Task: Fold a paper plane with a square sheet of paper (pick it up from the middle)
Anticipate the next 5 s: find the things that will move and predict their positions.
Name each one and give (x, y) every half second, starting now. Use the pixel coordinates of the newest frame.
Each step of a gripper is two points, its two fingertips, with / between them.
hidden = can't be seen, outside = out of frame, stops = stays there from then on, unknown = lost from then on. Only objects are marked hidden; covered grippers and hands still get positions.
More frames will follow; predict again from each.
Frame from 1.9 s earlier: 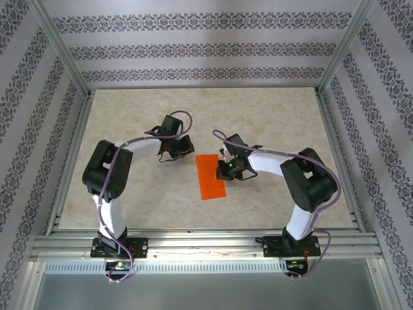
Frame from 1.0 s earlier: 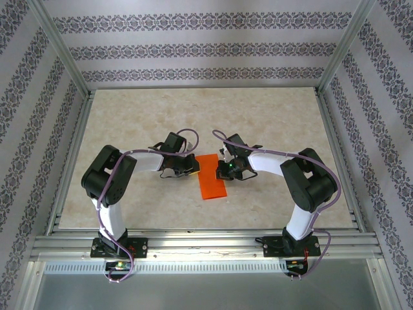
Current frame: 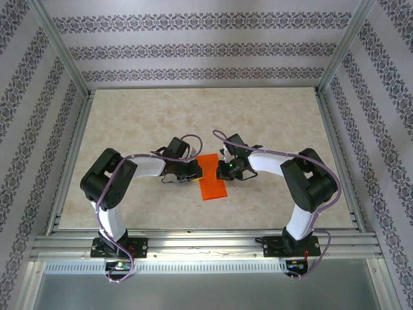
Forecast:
robot's left gripper: (201, 177)/(202, 176) (202, 181)/(204, 180) (200, 184)/(202, 184) (209, 196)/(210, 195) (205, 201)/(207, 201) (198, 163)/(200, 162) (204, 161)/(206, 161) (202, 163)/(204, 163) (203, 163)/(205, 162) (203, 163)/(205, 162) (207, 160)/(208, 160)
robot's right gripper: (218, 178)/(218, 178) (219, 178)/(219, 178) (219, 178)/(219, 178) (219, 178)/(219, 178) (219, 178)/(219, 178) (220, 169)/(221, 169) (231, 183)/(234, 184) (225, 187)/(230, 190) (223, 187)/(230, 192) (222, 187)/(228, 192) (216, 179)/(220, 184)

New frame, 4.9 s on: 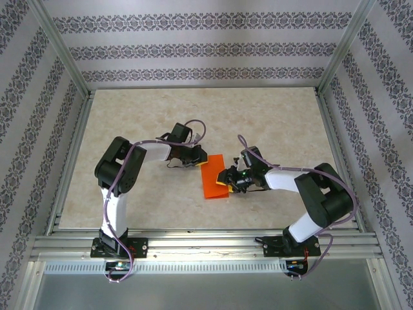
orange folded paper: (214, 176) (216, 172) (216, 171) (216, 170) (216, 170) (217, 170) (218, 168) (220, 168) (220, 170) stops
robot's left gripper: (206, 161)/(207, 161) (209, 157)/(211, 156) (207, 152)/(213, 152) (218, 186)/(225, 195) (221, 182)/(228, 193) (222, 184)/(225, 188) (223, 186)/(224, 186) (221, 176)/(221, 176) (220, 177)/(221, 177) (218, 178)/(219, 178) (213, 177)/(213, 177)
robot's right gripper: (217, 182)/(222, 186) (217, 174)/(220, 178) (218, 171)/(221, 174) (218, 170)/(221, 173) (218, 170)/(221, 173) (218, 170)/(221, 174) (221, 169)/(224, 173) (234, 168)/(237, 171) (228, 182)/(228, 182) stops

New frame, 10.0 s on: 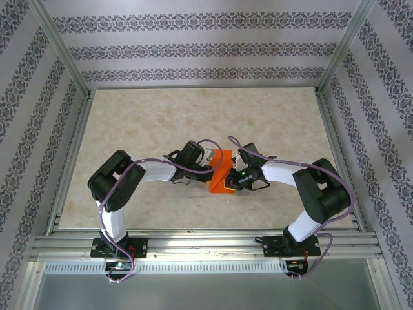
robot's right gripper: (225, 186)/(225, 187) (225, 186)/(226, 187) (223, 177)/(224, 177) (218, 173)/(219, 173) (220, 177)/(220, 177) (222, 168)/(222, 168) (226, 174)/(226, 174) (231, 171)/(231, 171) (233, 167)/(233, 167) (223, 172)/(223, 172) (224, 174)/(224, 174)

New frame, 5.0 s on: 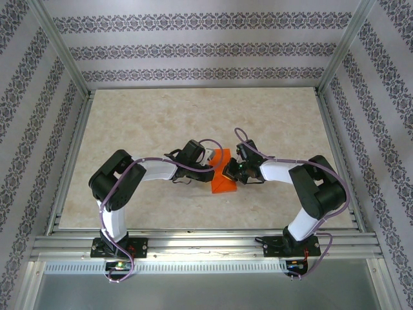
robot's left gripper: (212, 176)/(213, 176) (215, 171)/(215, 171) (221, 182)/(221, 181) (221, 184)/(221, 184) (218, 188)/(219, 188) (220, 188)/(220, 188) (217, 192)/(218, 192) (217, 189)/(217, 189) stops

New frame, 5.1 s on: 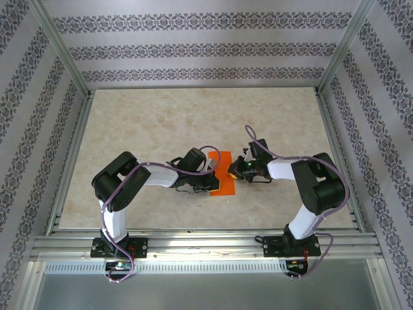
robot's left gripper: (219, 189)/(219, 189) (219, 189)/(219, 189) (219, 189)/(219, 189) (226, 179)/(226, 179) (219, 186)/(220, 186) (212, 194)/(212, 194) (212, 187)/(213, 186) (216, 181)/(216, 181) stops
robot's right gripper: (228, 172)/(228, 172) (234, 165)/(234, 165) (225, 175)/(225, 175) (226, 174)/(226, 174) (226, 174)/(226, 174) (225, 174)/(225, 174) (225, 174)/(225, 174) (225, 174)/(225, 174) (230, 176)/(233, 178) (229, 189)/(232, 192) (225, 184)/(229, 187)

